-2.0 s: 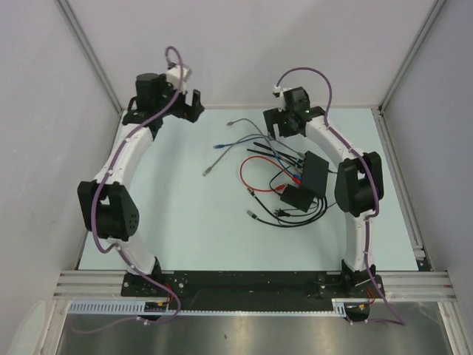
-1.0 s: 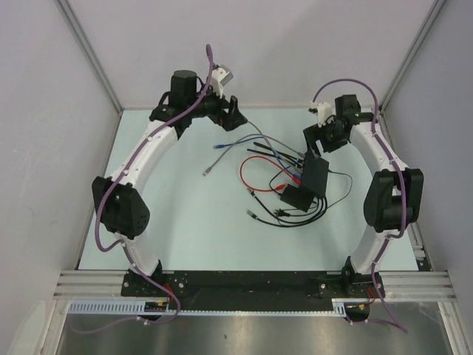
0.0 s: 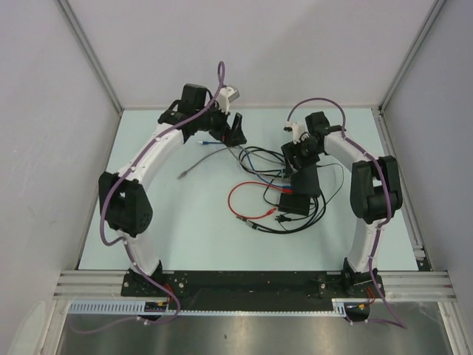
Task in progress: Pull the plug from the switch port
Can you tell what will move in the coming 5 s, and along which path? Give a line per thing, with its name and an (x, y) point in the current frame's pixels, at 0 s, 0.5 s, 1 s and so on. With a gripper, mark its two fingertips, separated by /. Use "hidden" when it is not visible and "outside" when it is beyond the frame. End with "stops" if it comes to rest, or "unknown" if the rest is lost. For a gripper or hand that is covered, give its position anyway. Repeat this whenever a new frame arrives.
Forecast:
black network switch: (305, 177) (305, 177) (297, 180) (282, 186) stops
black power adapter with thin cord: (296, 204) (296, 204) (295, 207) (292, 213) stops
red ethernet cable: (254, 199) (254, 199) (247, 204) (232, 212) stops
blue ethernet cable: (247, 162) (247, 162) (241, 164) (229, 166) stops
grey ethernet cable: (233, 157) (233, 157) (225, 159) (210, 165) stops
grey ethernet cable: (245, 158) (245, 158) (237, 161) (222, 167) stops
robot's left gripper: (231, 130)/(246, 141) (230, 126)/(245, 138) (228, 129)/(244, 140) (227, 132)/(243, 142) (249, 150)/(251, 151) (273, 168)/(273, 168) (275, 173)/(275, 173) stops
robot's right gripper: (287, 172)/(299, 166) (303, 167)/(318, 164) (299, 177)/(311, 175) (283, 189)/(296, 185) (291, 169)/(301, 163) (302, 166)/(308, 160) (304, 169)/(308, 161) (302, 178)/(303, 171) (298, 173)/(298, 167) (297, 175)/(297, 170) (296, 174)/(296, 174)

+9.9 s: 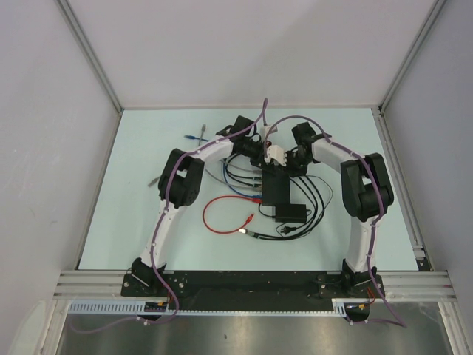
robot's left gripper: (277, 173)/(277, 173) (274, 172)/(274, 172) (275, 171)/(275, 171) (260, 154)/(265, 157) (240, 153)/(249, 159) (244, 135)/(254, 143) (243, 151)/(250, 155) (247, 157)/(253, 158) (253, 166)/(256, 165) (255, 170)/(258, 170) (259, 175)/(260, 175)
robot's right gripper: (290, 175)/(290, 175) (290, 174)/(290, 174) (298, 176)/(298, 176) (347, 151)/(347, 151) (367, 156)/(378, 158) (300, 134)/(312, 126) (277, 163)/(278, 163) (270, 179)/(270, 179) (271, 183)/(271, 183) stops

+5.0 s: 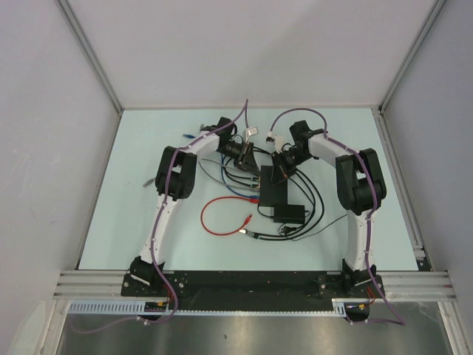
grey ethernet cable: (201, 167) (201, 167) (201, 167) (201, 167) (201, 167) (199, 168) (199, 168) (199, 168) (199, 168) (196, 170) (190, 174)
grey ethernet cable: (215, 167) (215, 167) (215, 167) (215, 167) (215, 167) (214, 169) (214, 169) (214, 169) (214, 169) (211, 172) (209, 175)
robot's left gripper: (259, 175)/(260, 174) (259, 174)/(260, 174) (259, 174)/(260, 174) (259, 175)/(259, 175) (258, 175)/(258, 175) (256, 176)/(257, 176) (256, 174)/(258, 173) (257, 173)/(257, 173) (256, 173)/(256, 173) (255, 173)/(255, 173) (243, 175)/(245, 175)

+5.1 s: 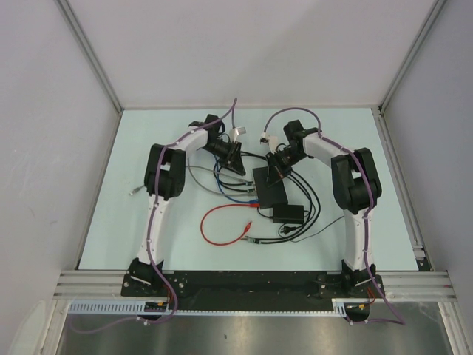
black network switch: (270, 187) (270, 187) (270, 187) (270, 187) (270, 187) (270, 187) (270, 187) (270, 187) (270, 187) (269, 185) (270, 175)
grey ethernet cable: (188, 175) (188, 175) (188, 175) (188, 175) (186, 177) (183, 173) (166, 173) (157, 185) stops
grey ethernet cable: (208, 175) (208, 175) (208, 175) (208, 175) (208, 175) (208, 175) (202, 182) (195, 193) (195, 193) (195, 192) (197, 187)
robot's left gripper: (243, 174)/(245, 174) (237, 167)/(242, 169) (226, 169)/(229, 176) (225, 173)/(228, 179) (225, 177)/(226, 180) (228, 158)/(228, 158) (184, 135)/(184, 135) (177, 133)/(189, 136) (239, 159)/(244, 162) (241, 173)/(245, 174) (245, 177)/(248, 177)
robot's right gripper: (267, 185)/(267, 185) (267, 185)/(267, 185) (267, 185)/(267, 185) (267, 185)/(267, 185) (267, 185)/(267, 185) (267, 185)/(267, 185) (267, 185)/(267, 185) (265, 188)/(265, 188) (267, 188)/(267, 188) (267, 181)/(267, 181) (268, 166)/(268, 166)

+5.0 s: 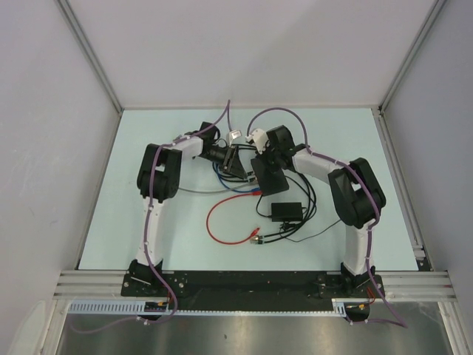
black ethernet cable: (268, 189) (268, 189) (268, 189) (268, 189) (268, 189) (268, 189) (267, 187) (266, 184) (265, 171) (267, 177) (268, 179)
robot's left gripper: (244, 178)/(247, 177) (250, 172)/(252, 171) (254, 172)/(255, 172) (254, 173)/(255, 171) (254, 173)/(254, 172) (252, 173)/(253, 172) (249, 174)/(250, 174) (249, 166)/(250, 166) (223, 142)/(226, 143) (232, 134)/(237, 136) (237, 148)/(240, 149)

